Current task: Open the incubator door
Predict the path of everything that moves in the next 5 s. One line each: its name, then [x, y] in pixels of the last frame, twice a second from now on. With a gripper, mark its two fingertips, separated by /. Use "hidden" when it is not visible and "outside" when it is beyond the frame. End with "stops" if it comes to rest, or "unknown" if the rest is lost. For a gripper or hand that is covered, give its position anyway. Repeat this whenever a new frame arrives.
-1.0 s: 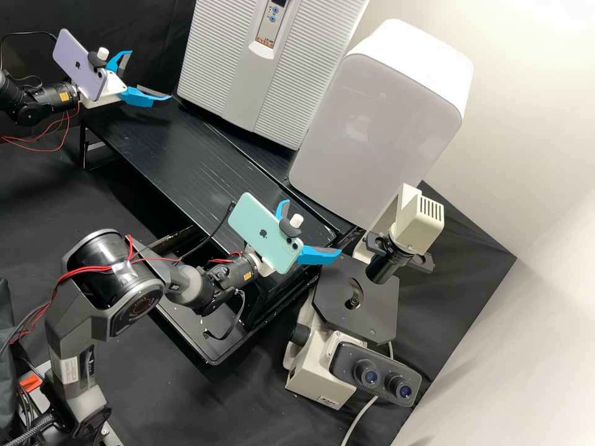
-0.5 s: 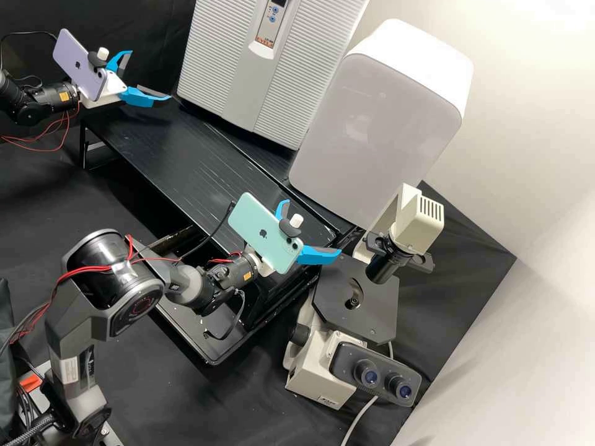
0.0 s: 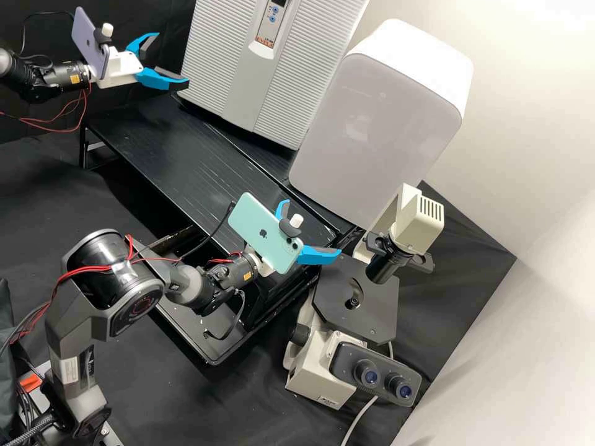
left gripper: [159, 33]/[189, 82] [172, 4]/[202, 54] [191, 1]/[220, 51] [200, 0]/[229, 49] [202, 0]/[232, 47] [202, 0]/[233, 46] [202, 0]/[233, 45] [201, 0]/[233, 45] [201, 0]/[233, 46] [201, 0]/[233, 42] [201, 0]/[231, 35]

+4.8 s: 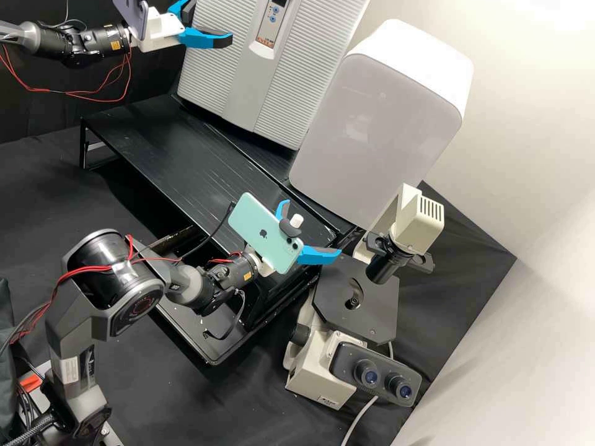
white ribbed incubator door: [266, 50] [266, 50] [266, 50] [266, 50] [266, 50] [265, 52] [265, 54] [264, 58] [273, 73] [283, 85] [291, 91]
left gripper: [202, 0]/[232, 37] [200, 0]/[228, 31] [199, 0]/[223, 24] [197, 1]/[217, 22] [197, 2]/[216, 21] [196, 4]/[213, 23] [193, 7]/[208, 25] [189, 14]/[200, 30] [179, 52]/[184, 61] [168, 68]/[170, 74] [155, 43]/[160, 54]

